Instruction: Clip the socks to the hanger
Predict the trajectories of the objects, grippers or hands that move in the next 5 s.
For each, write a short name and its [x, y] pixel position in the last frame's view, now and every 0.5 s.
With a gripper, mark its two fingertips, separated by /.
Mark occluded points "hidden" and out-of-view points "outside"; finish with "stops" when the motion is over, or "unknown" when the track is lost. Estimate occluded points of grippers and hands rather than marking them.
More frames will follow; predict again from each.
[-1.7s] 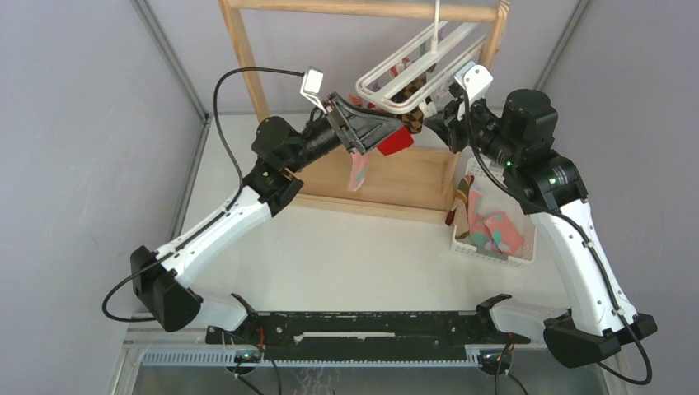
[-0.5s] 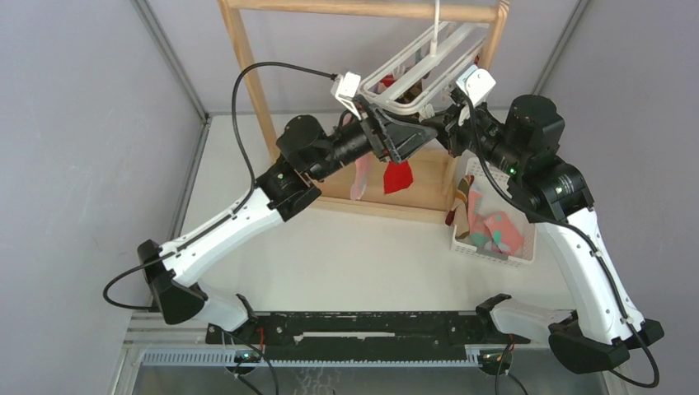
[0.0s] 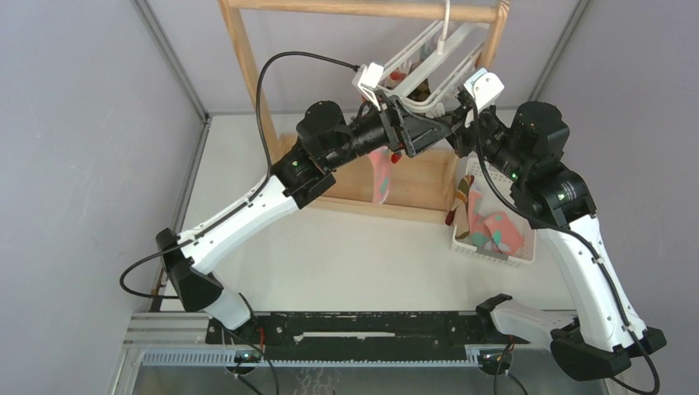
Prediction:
white clip hanger: [439, 57] [439, 54] [446, 47] [420, 50] [411, 52] [411, 52] [413, 54] stops
left gripper: [441, 123]/[449, 130] [427, 113]/[433, 119] [424, 103]/[429, 108] [371, 85]/[380, 90] [369, 82]/[378, 87] [387, 84]/[395, 90] [392, 92]/[397, 99] [395, 93]/[400, 99] [393, 89]/[398, 96] stops
right gripper: [433, 120]/[442, 111] [426, 120]/[436, 112] [422, 116]/[431, 108] [380, 102]/[390, 93] [373, 102]/[383, 91] [380, 107]/[391, 94] [386, 112]/[397, 98] [391, 116]/[403, 102] [395, 120]/[409, 104] [427, 141]/[441, 159] [464, 182]/[477, 199]

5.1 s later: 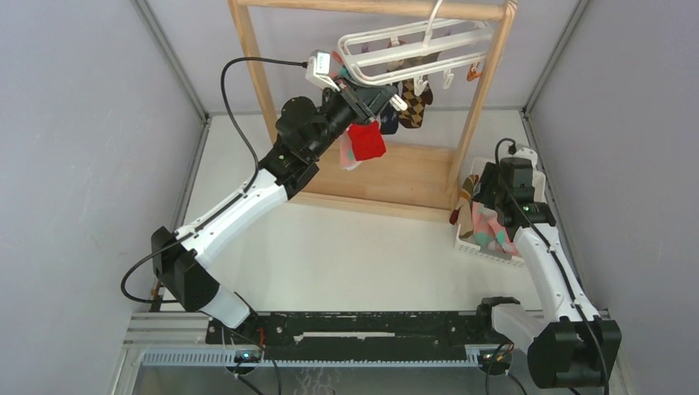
pink sock with green dots: [497, 227] [497, 227] [497, 227] [497, 229] [497, 229] [497, 228] [492, 211] [479, 196] [446, 194] [428, 186] [415, 178]
right gripper: [474, 196]/[487, 207] [474, 195]/[488, 208] [472, 200]/[485, 212] [471, 202]/[484, 214] [470, 206]/[480, 214] [475, 198]/[482, 202] [481, 180]/[484, 184] [474, 165]/[476, 169] [437, 163]/[439, 167] [419, 148]/[421, 153] [416, 140]/[419, 144]

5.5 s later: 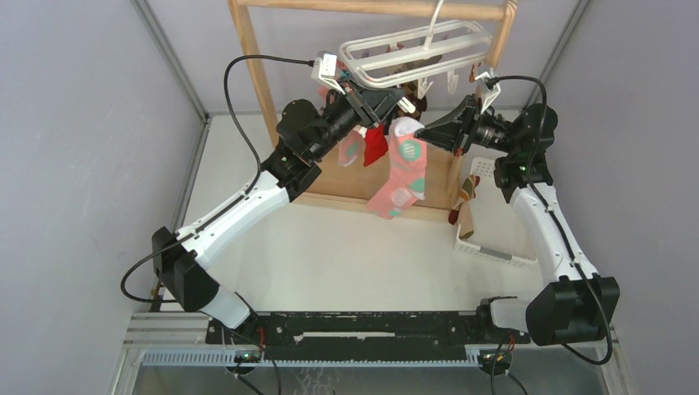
white clip hanger: [417, 53] [417, 54] [417, 55] [417, 55] [417, 56] [420, 55] [431, 54] [442, 51] [441, 50] [437, 49] [432, 48]
pink sock with green dots: [403, 171] [410, 158] [415, 155] [417, 155] [417, 148] [413, 154] [413, 156] [407, 167] [402, 168] [397, 165] [392, 162]
left gripper: [398, 89]/[403, 96] [399, 89]/[404, 96] [400, 89]/[405, 96] [400, 89]/[406, 96] [403, 90]/[409, 96] [407, 92]/[413, 99] [412, 104]/[419, 109] [376, 118]/[385, 120] [364, 122]/[371, 128] [359, 123]/[364, 134] [354, 123]/[358, 141]
right gripper: [414, 132]/[416, 136] [422, 120]/[424, 124] [426, 112]/[428, 116] [426, 112]/[428, 117] [426, 106]/[428, 110] [423, 106]/[425, 111] [418, 111]/[422, 118] [430, 135]/[448, 157] [427, 135]/[446, 160] [418, 125]/[435, 150] [409, 116]/[423, 140]

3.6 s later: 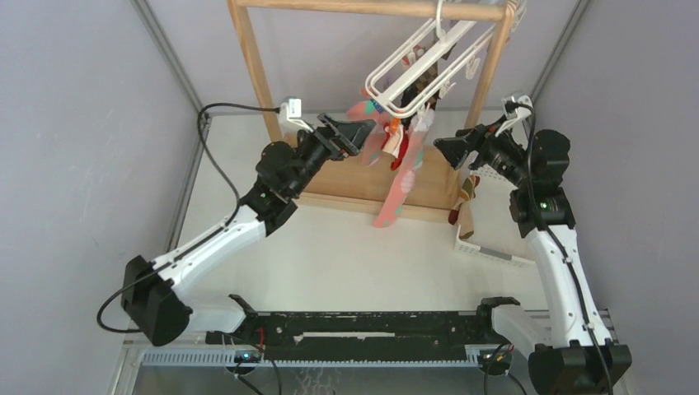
white clip hanger: [444, 50] [440, 50] [436, 49] [431, 48] [427, 47] [423, 47] [418, 46] [399, 47] [367, 49] [359, 49] [357, 50]
pink sock with green dots: [405, 170] [400, 167] [396, 164] [391, 162] [386, 159] [382, 156] [377, 153] [356, 153] [323, 156] [320, 156] [326, 157]
left gripper: [367, 122]/[376, 123] [362, 123]/[369, 130] [358, 123]/[363, 136] [353, 123]/[356, 143] [349, 124]/[349, 149] [344, 124]/[343, 155] [340, 124]/[336, 162] [334, 126]/[330, 166] [327, 128]/[324, 170] [326, 116]/[325, 155] [326, 101]/[328, 136]
right gripper: [434, 142]/[454, 167] [424, 132]/[443, 157] [415, 123]/[432, 147] [406, 113]/[420, 138] [397, 103]/[409, 128] [388, 94]/[398, 118] [379, 84]/[386, 108] [357, 81]/[366, 105] [325, 84]/[337, 108] [347, 93]/[360, 120] [383, 103]/[398, 134]

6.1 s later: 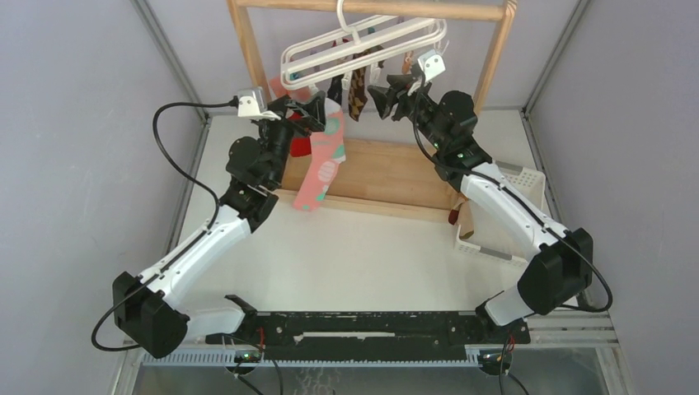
white clip hanger: [363, 50] [364, 51] [362, 51] [362, 51] [363, 51] [363, 51] [365, 52] [369, 52] [370, 51] [376, 51] [382, 50]
left gripper: [323, 93]/[324, 129] [322, 94]/[324, 131] [325, 96]/[323, 133] [330, 98]/[325, 136] [331, 98]/[324, 137] [330, 98]/[323, 137] [343, 95]/[331, 134] [364, 88]/[343, 124] [383, 82]/[354, 112] [397, 79]/[370, 101] [399, 75]/[380, 94]
right gripper: [368, 87]/[382, 118] [369, 75]/[385, 108] [376, 73]/[390, 109] [378, 76]/[390, 109] [375, 74]/[386, 104] [375, 72]/[388, 104] [380, 74]/[395, 107] [384, 79]/[401, 109] [385, 82]/[403, 110] [389, 87]/[405, 112] [389, 87]/[406, 112]

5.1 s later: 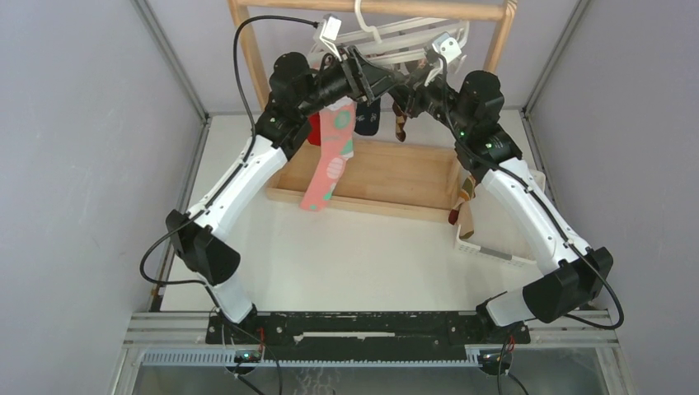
left gripper: [400, 74]/[382, 92] [400, 71]/[390, 82] [400, 69]/[394, 76] [400, 69]/[395, 76] [399, 69]/[394, 76] [396, 67]/[392, 75] [394, 70]/[390, 77] [400, 74]/[396, 82] stops
right gripper: [389, 87]/[406, 112] [389, 85]/[407, 111] [390, 84]/[410, 110] [391, 84]/[410, 110] [390, 84]/[409, 111] [394, 104]/[414, 131] [443, 133]/[454, 160] [463, 170]/[467, 189] [463, 192]/[465, 205] [466, 196]/[468, 203] [467, 194]/[470, 201]

